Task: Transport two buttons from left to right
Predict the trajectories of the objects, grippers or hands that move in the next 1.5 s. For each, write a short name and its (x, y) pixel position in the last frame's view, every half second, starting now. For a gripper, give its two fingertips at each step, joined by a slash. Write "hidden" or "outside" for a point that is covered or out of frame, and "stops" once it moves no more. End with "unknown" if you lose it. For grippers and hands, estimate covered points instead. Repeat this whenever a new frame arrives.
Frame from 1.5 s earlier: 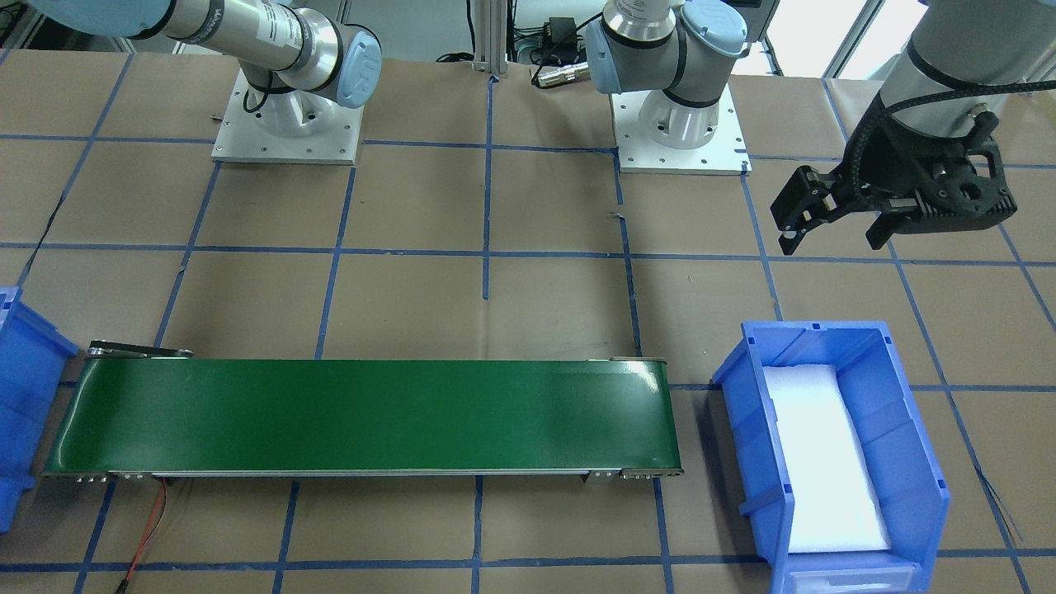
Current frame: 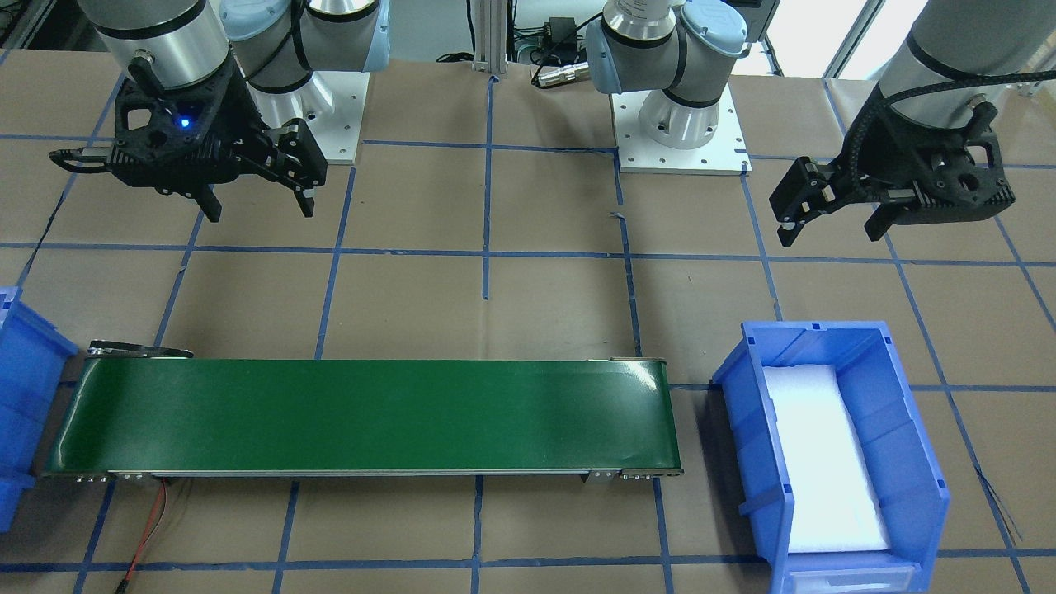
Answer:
robot's right gripper: (308, 217)/(222, 221) (294, 216)/(210, 217) (276, 231)/(193, 229) (275, 232)/(191, 231)

